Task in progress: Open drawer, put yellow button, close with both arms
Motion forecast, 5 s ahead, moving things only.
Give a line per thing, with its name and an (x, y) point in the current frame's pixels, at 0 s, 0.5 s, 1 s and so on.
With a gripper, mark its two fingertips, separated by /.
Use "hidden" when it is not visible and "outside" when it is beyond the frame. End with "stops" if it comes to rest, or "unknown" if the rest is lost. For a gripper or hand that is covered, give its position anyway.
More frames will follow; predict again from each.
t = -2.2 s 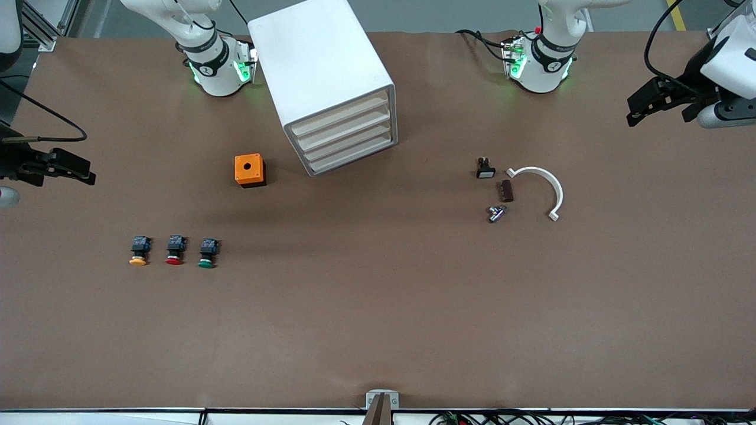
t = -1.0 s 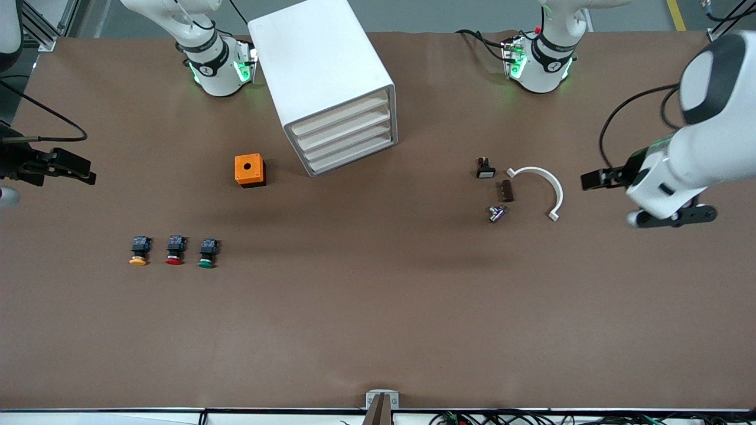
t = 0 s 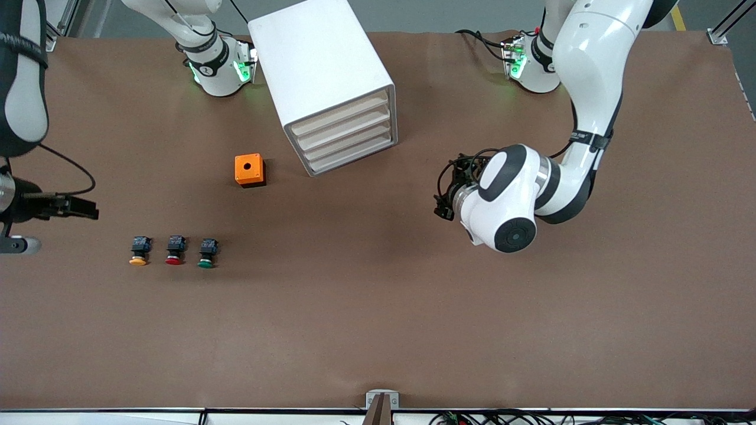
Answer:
yellow push button: (139, 250) (139, 250) (139, 250) (139, 250) (139, 251) (139, 252) (138, 245) (154, 220) (219, 187) (305, 161) (342, 158)
white drawer: (323, 73) (323, 73) (323, 73) (323, 73) (329, 88) (338, 106) (345, 127) (350, 141) stops
robot's left gripper: (436, 195)/(450, 163) (391, 167)/(393, 136) (370, 144)/(364, 121) (357, 127)/(352, 112) (355, 123)/(350, 110) (354, 123)/(353, 119) (386, 170)/(384, 167) (395, 187)/(392, 172) (431, 221)/(426, 190) (493, 242)/(495, 201) (501, 227)/(528, 199)
robot's right gripper: (50, 215)/(95, 214) (50, 247)/(92, 244) (88, 251)/(124, 248) (111, 247)/(144, 246) (124, 248)/(151, 248) (131, 250)/(145, 250) (126, 252)/(140, 252) (140, 217)/(157, 219) (219, 174)/(235, 182) (301, 149)/(313, 161) (355, 145)/(363, 158)

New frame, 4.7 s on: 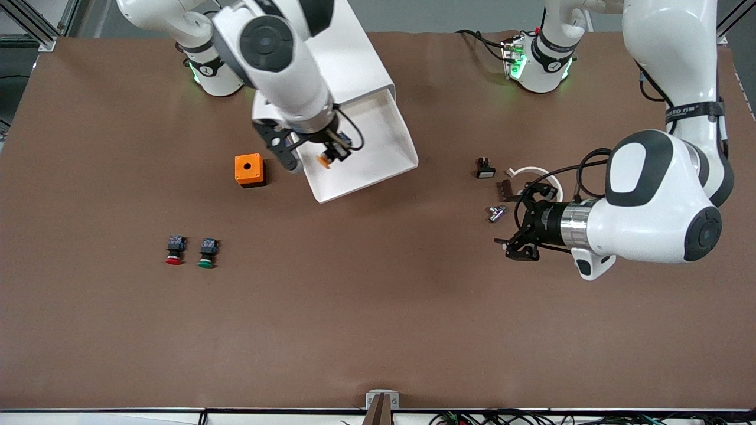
yellow push button: (333, 152) (346, 162) (350, 169) (351, 167) (352, 166) (350, 163) (343, 147) (333, 126) hidden hidden hidden
white drawer: (350, 141) (350, 141) (350, 141) (350, 141) (350, 141) (348, 137) (341, 120) (332, 96) (324, 78) stops
robot's left gripper: (498, 240)/(509, 200) (489, 225)/(520, 201) (439, 222)/(473, 207) (420, 218)/(454, 206) (406, 215)/(439, 205) (375, 192)/(408, 184) (359, 168)/(392, 160) (345, 144)/(376, 136) (340, 134)/(371, 125) (339, 133)/(369, 122) (384, 184)/(415, 165)
robot's right gripper: (329, 143)/(340, 156) (350, 150)/(358, 164) (349, 157)/(356, 171) (348, 156)/(357, 176) (312, 142)/(330, 176) (206, 145)/(240, 168) (124, 161)/(163, 172) (92, 159)/(135, 165) (84, 157)/(128, 158) (52, 153)/(99, 153) (27, 146)/(75, 148)

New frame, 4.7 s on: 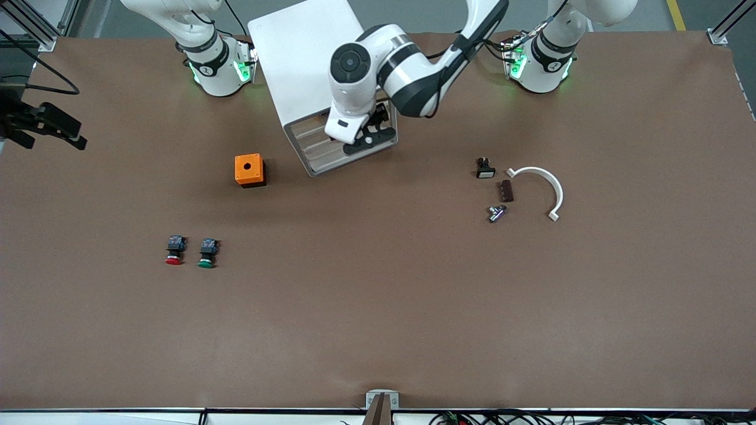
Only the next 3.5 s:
robot's left gripper: (342, 138)/(373, 127) (417, 206)/(447, 184) (515, 214)/(553, 195) (609, 178)/(654, 168) (643, 141)/(692, 138) (647, 138)/(696, 135) stops
robot's right gripper: (36, 145)/(84, 147) (28, 147)/(76, 149) (31, 150)/(79, 152) (19, 149)/(69, 150) stops

